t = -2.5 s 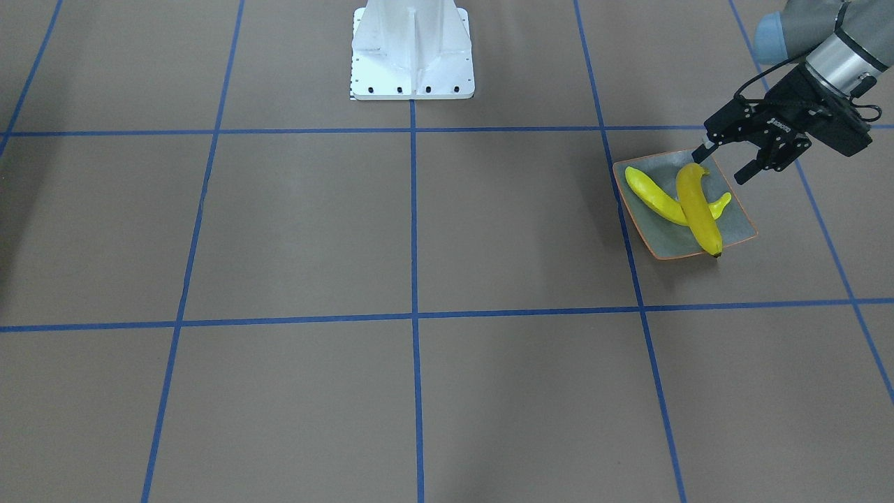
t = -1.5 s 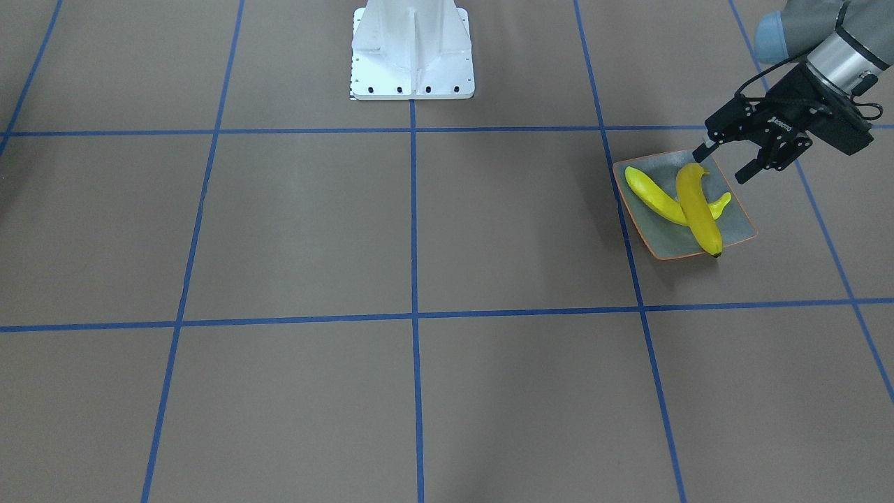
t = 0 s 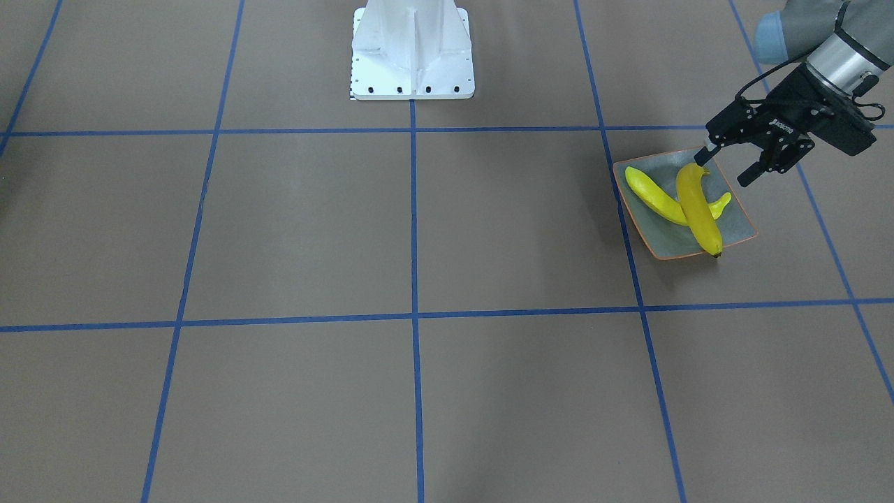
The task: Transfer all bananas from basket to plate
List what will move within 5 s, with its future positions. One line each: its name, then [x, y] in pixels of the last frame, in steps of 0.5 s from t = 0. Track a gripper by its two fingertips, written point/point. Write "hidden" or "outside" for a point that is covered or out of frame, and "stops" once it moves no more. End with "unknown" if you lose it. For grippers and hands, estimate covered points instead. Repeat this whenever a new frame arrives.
thick yellow banana: hidden hidden hidden hidden hidden hidden hidden hidden [183, 261] [323, 222] [407, 187]
robot's left gripper: [738, 184]/[698, 164] [738, 185]/[698, 165] [739, 185]/[698, 165] [739, 185]/[698, 165] [739, 184]/[699, 164] [739, 184]/[698, 164] [736, 185]/[696, 165] [717, 190]/[676, 164] [646, 190]/[606, 158] [583, 167]/[543, 128] [533, 153]/[492, 110]
robot's right gripper: outside outside outside outside outside outside outside [41, 282]/[6, 294] [218, 251]/[187, 256] [357, 216]/[330, 219] [450, 172]/[424, 176]

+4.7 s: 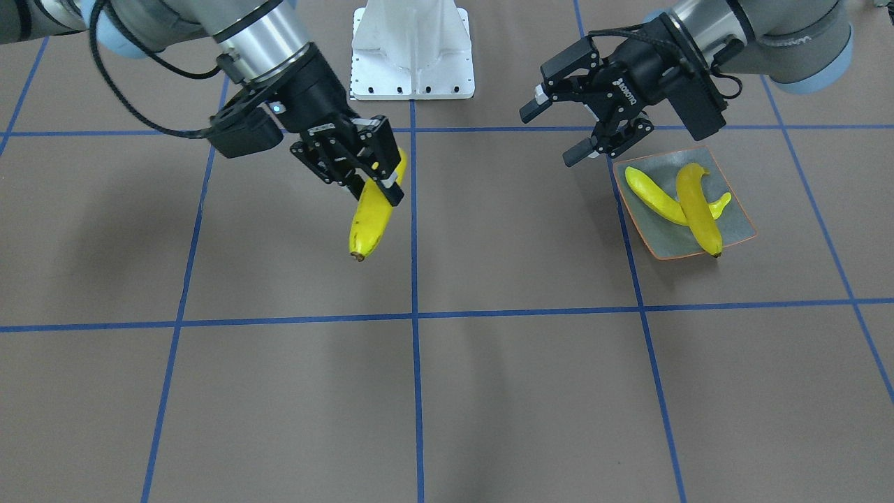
thick yellow banana: [376, 207] [426, 175] [461, 151] [466, 145] [471, 142] [475, 140] [509, 142] [553, 145] [604, 157] [657, 172] [681, 184]
robot's left gripper: [563, 160]/[522, 118] [524, 149]/[483, 105] [505, 133]/[465, 87] [491, 124]/[456, 82] [477, 109]/[457, 84] [479, 111]/[460, 87] [491, 116]/[472, 93] [548, 119]/[530, 101] [622, 140]/[605, 130] [665, 152]/[649, 148] [680, 169]/[663, 164]
robot's right gripper: [400, 200]/[374, 203] [467, 159]/[441, 164] [485, 141]/[458, 148] [488, 133]/[461, 141] [490, 128]/[463, 136] [490, 116]/[457, 128] [468, 103]/[414, 128] [377, 170]/[323, 185] [252, 225]/[196, 235] [114, 233]/[51, 248] [40, 234]/outside

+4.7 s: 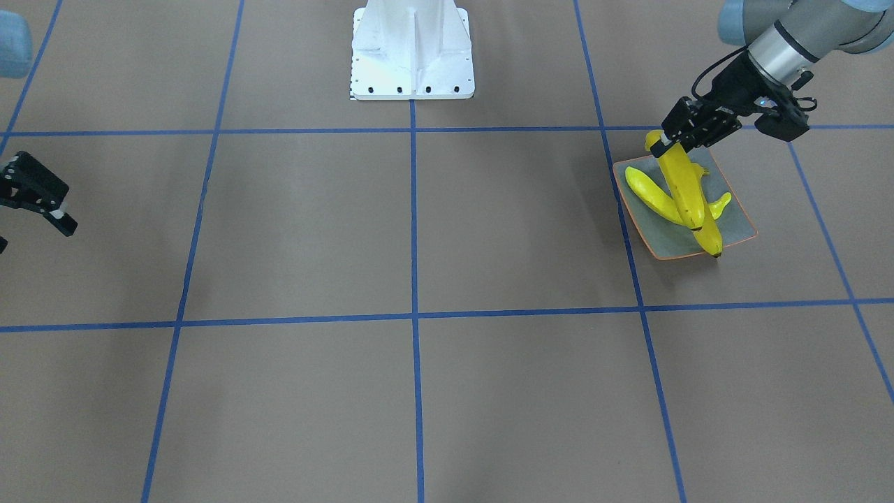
thick yellow banana: [677, 177] [684, 188] [690, 199] [687, 203] [675, 202] [664, 201] stops
robot's left gripper: [670, 159]/[654, 155] [685, 173]/[667, 168] [690, 182]/[671, 176] [693, 187]/[668, 180] [707, 191]/[666, 178] [700, 190]/[659, 175] [698, 189]/[658, 174] [697, 187]/[656, 170] [696, 184]/[654, 167] stops
robot's right gripper: [70, 233]/[6, 250] [35, 235]/outside [30, 235]/outside [29, 235]/outside [27, 236]/outside [11, 238]/outside outside outside outside outside outside

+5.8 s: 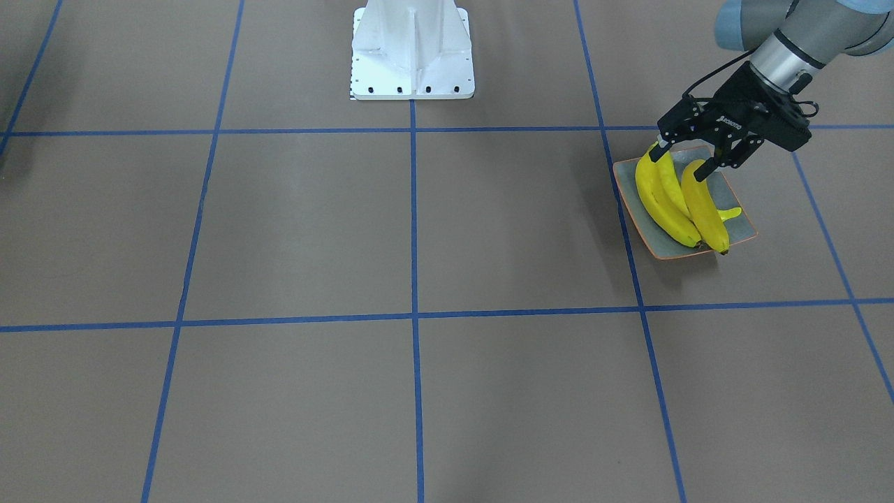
curved yellow banana: hidden hidden hidden hidden hidden hidden [50, 328] [204, 321] [319, 280] [381, 247] [428, 219]
robot's left gripper: [694, 179]/[653, 160] [694, 178]/[653, 159] [693, 178]/[651, 159] [692, 178]/[651, 158] [692, 178]/[650, 158] [691, 178]/[650, 158] [683, 179]/[642, 157] [633, 176]/[593, 152] [587, 161]/[552, 139] [572, 164]/[544, 148] [558, 166]/[533, 154]
robot's right gripper: outside outside outside outside outside outside [28, 281]/outside [191, 280]/[165, 301] [309, 245]/[284, 262] [385, 202]/[360, 218] [422, 185]/[397, 200]

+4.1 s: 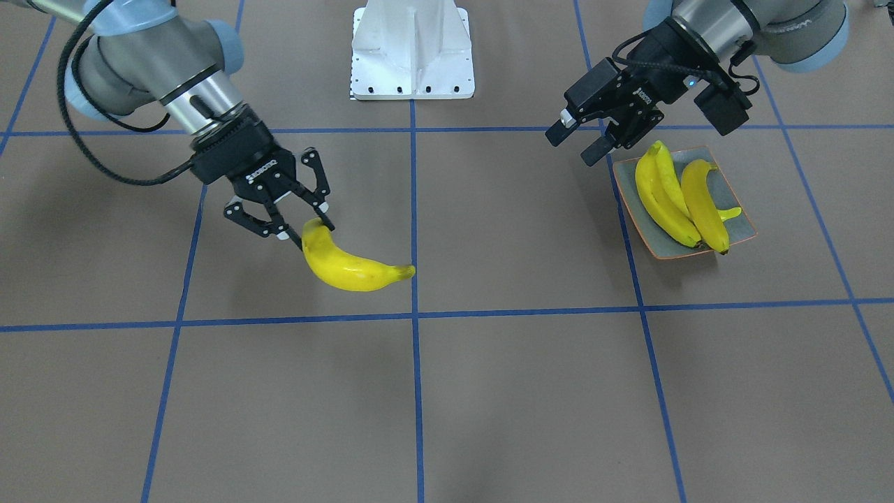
curved yellow banana: [348, 267] [394, 239] [440, 211] [477, 188] [487, 179] [495, 172] [498, 168] [501, 165] stops
robot's left gripper: [583, 161]/[551, 141] [569, 165]/[542, 151] [552, 168]/[528, 157] [531, 177]/[507, 168] [522, 177]/[497, 169] [516, 174]/[491, 164] [513, 174]/[488, 165] [502, 179]/[483, 172] stops
robot's right gripper: [333, 230]/[309, 248] [398, 196]/[374, 211] [430, 181]/[405, 196] [458, 164]/[433, 178] [468, 157]/[443, 170] [469, 156]/[444, 169] [475, 151]/[449, 164] [477, 148]/[451, 161] [478, 144]/[452, 158] [490, 119]/[438, 149] [467, 138]/[412, 170]

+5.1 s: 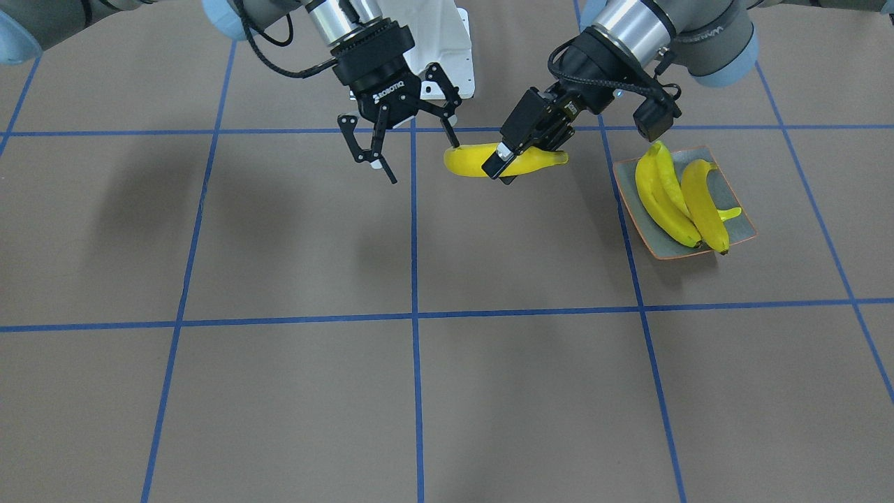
curved yellow banana: [503, 161] [537, 155] [589, 150] [651, 145] [694, 147] [710, 158] [725, 168] [689, 184] [661, 196] stops
robot's left gripper: [500, 178]/[488, 173] [525, 182]/[513, 177] [580, 156]/[566, 150] [652, 152]/[637, 146] [698, 167]/[683, 165] [721, 179]/[705, 178] [721, 185]/[705, 186] [713, 203]/[687, 204] [712, 205]/[681, 206] [716, 203]/[680, 203] [764, 210]/[720, 204]
robot's right gripper: [456, 148]/[399, 181] [336, 212]/[274, 244] [193, 248]/[121, 282] [50, 246]/outside outside outside outside outside outside outside outside

